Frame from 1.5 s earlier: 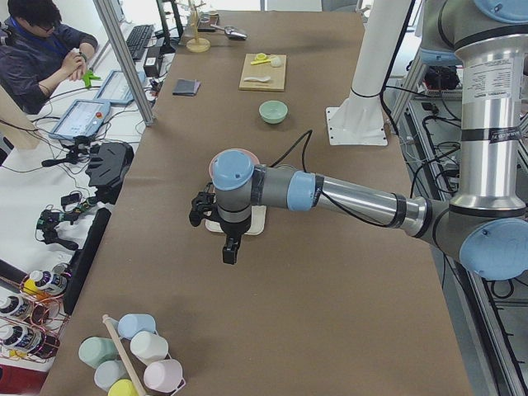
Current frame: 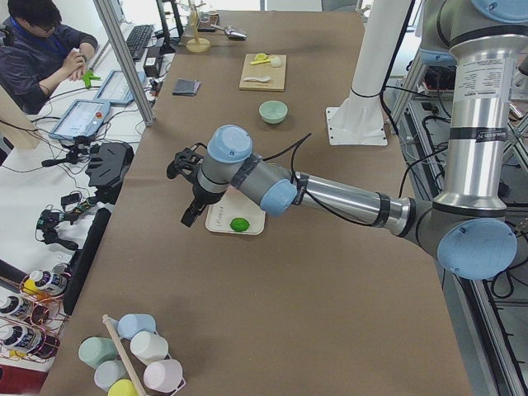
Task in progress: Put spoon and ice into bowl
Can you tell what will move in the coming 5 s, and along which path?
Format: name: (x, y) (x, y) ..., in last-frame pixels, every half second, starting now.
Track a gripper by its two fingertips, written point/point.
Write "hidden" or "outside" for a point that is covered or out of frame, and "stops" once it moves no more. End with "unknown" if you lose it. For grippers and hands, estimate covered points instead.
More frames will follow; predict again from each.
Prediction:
robot's left gripper: (189, 222)/(207, 200) (199, 190)/(213, 170) (214, 173)/(224, 153) (225, 167)/(234, 150) (229, 170)/(238, 157) (232, 173)/(239, 162) (234, 174)/(240, 167) (238, 163)/(238, 163) (237, 161)/(240, 157) (229, 175)/(241, 163) (224, 174)/(243, 168)
robot's right gripper: outside (255, 12)/(253, 5) (251, 32)/(251, 24) (254, 46)/(254, 37) (258, 56)/(259, 47) (261, 63)/(262, 53) (260, 65)/(261, 56) (260, 66)/(261, 57) stops

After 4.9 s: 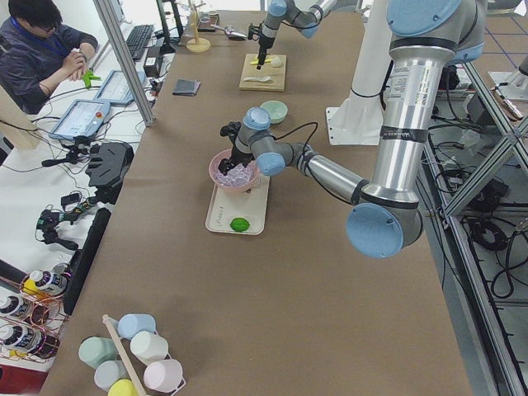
pink bowl of ice: (234, 170) (234, 170) (234, 170) (235, 170) (235, 170) (236, 170) (232, 173) (228, 175) stops
clear ice cube: (239, 181) (239, 181) (239, 181) (240, 181) (240, 181) (241, 181) (237, 183) (233, 185) stops
robot's left gripper: (224, 174)/(243, 166) (223, 176)/(243, 173) (220, 184)/(241, 183) (222, 182)/(243, 182) (226, 181)/(246, 181) (230, 185)/(249, 184) (230, 186)/(249, 186) (230, 185)/(244, 185) (235, 184)/(237, 184) (233, 178)/(234, 178) (226, 180)/(240, 173)

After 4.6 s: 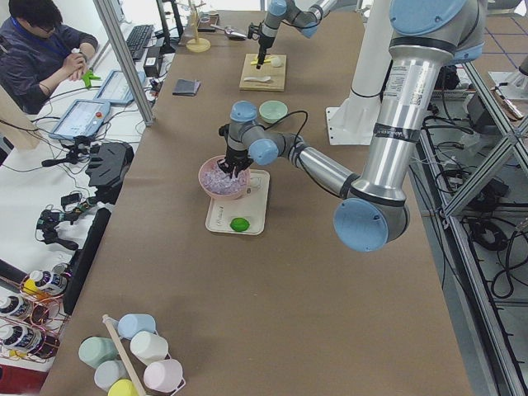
robot's left gripper: (232, 177)/(233, 177) (226, 181)/(241, 171) (232, 183)/(242, 168) (232, 186)/(242, 172) (232, 189)/(242, 175) (232, 189)/(242, 177) (232, 188)/(242, 176) (232, 188)/(242, 176) (231, 188)/(240, 177) (231, 190)/(240, 179) (231, 190)/(239, 181)

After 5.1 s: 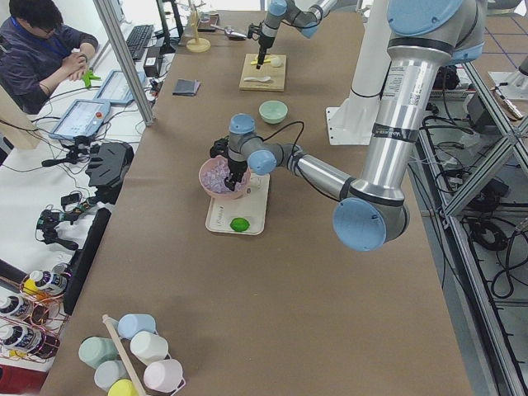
clear ice cube: (230, 187) (230, 184) (230, 172) (231, 145) (246, 124) (265, 115) (273, 115) (273, 116) (273, 116) (273, 116) hidden
robot's left gripper: (231, 190)/(239, 181) (233, 187)/(237, 182) (230, 172)/(234, 168) (229, 140)/(232, 134) (247, 118)/(248, 113) (265, 114)/(265, 109) (272, 113)/(273, 108) (270, 110)/(271, 105) (269, 111)/(271, 100) (250, 114)/(255, 98) (216, 140)/(226, 123)
robot's right gripper: (258, 69)/(259, 60) (258, 69)/(259, 60) (258, 69)/(259, 60) (257, 70)/(258, 61) (257, 70)/(258, 61) (257, 70)/(258, 61) (257, 71)/(258, 62) (257, 72)/(257, 63) (256, 73)/(257, 64) (254, 77)/(255, 68) (253, 79)/(255, 70)

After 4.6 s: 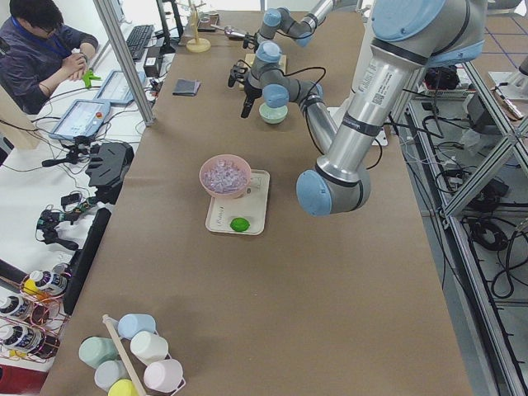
white spoon: hidden hidden (257, 79) (257, 81) (257, 83) (260, 91) (263, 98) (267, 105) stops
robot's left gripper: (244, 116)/(249, 100) (212, 145)/(223, 127) (206, 155)/(218, 138) (207, 157)/(218, 139) (207, 157)/(219, 140) (206, 160)/(218, 142) (198, 174)/(212, 157) (195, 181)/(210, 165) (191, 188)/(205, 170) (187, 224)/(202, 202) (216, 273)/(226, 245)
robot's right gripper: (254, 77)/(255, 68) (254, 79)/(255, 71) (254, 81)/(255, 76) (254, 80)/(255, 79) (252, 82)/(252, 80) (253, 89)/(254, 88) (262, 98)/(264, 97) (264, 101)/(266, 99) (252, 93)/(261, 86) (241, 72)/(248, 63) (236, 49)/(239, 38)

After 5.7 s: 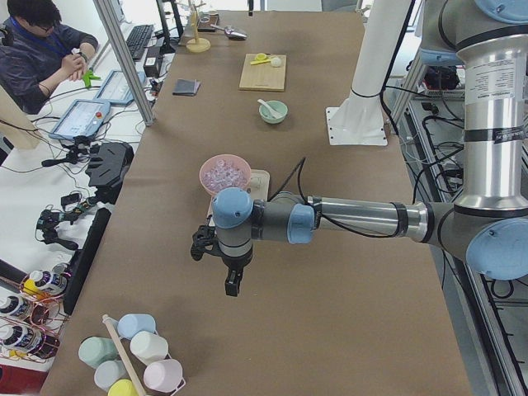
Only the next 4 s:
robot's right gripper: (250, 17)/(248, 8) (268, 8)/outside (275, 11)/(273, 3) stops

